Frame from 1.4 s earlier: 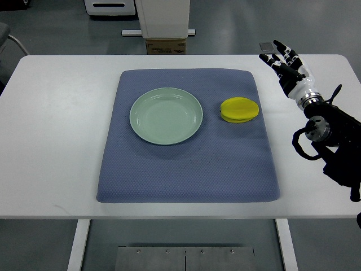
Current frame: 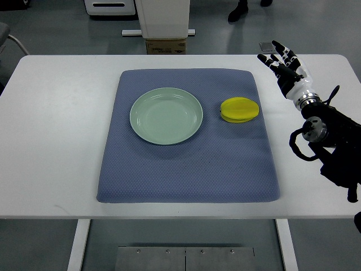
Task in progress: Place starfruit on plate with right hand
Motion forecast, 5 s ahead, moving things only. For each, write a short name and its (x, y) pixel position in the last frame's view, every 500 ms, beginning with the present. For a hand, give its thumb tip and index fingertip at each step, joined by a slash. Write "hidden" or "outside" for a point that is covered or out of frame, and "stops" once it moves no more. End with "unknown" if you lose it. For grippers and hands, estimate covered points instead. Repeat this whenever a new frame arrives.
yellow starfruit: (240, 110) (240, 110) (240, 110) (240, 110) (240, 110) (241, 111) (242, 111) (241, 110) (237, 105) (247, 68) (240, 66)
right robot hand: (258, 56)/(273, 42) (257, 60)/(271, 47) (246, 69)/(258, 51) (227, 86)/(231, 59) (229, 111)/(223, 81) (236, 125)/(227, 96) (242, 128)/(237, 98) (241, 122)/(236, 98) (237, 115)/(232, 94) (246, 80)/(243, 56) (239, 77)/(236, 54)

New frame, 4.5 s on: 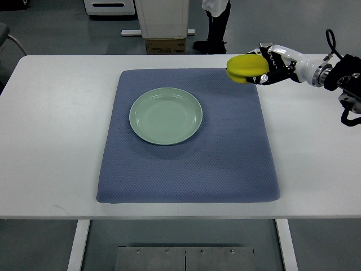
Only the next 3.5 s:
yellow starfruit: (248, 68) (241, 66) (203, 85) (181, 99) (181, 106) (181, 111) stops
right robot hand: (246, 80)/(243, 56) (240, 77)/(237, 53) (203, 96)/(198, 73) (182, 104)/(177, 80) (182, 99)/(178, 72) (190, 94)/(188, 65) (219, 85)/(223, 61) (249, 75)/(258, 57)

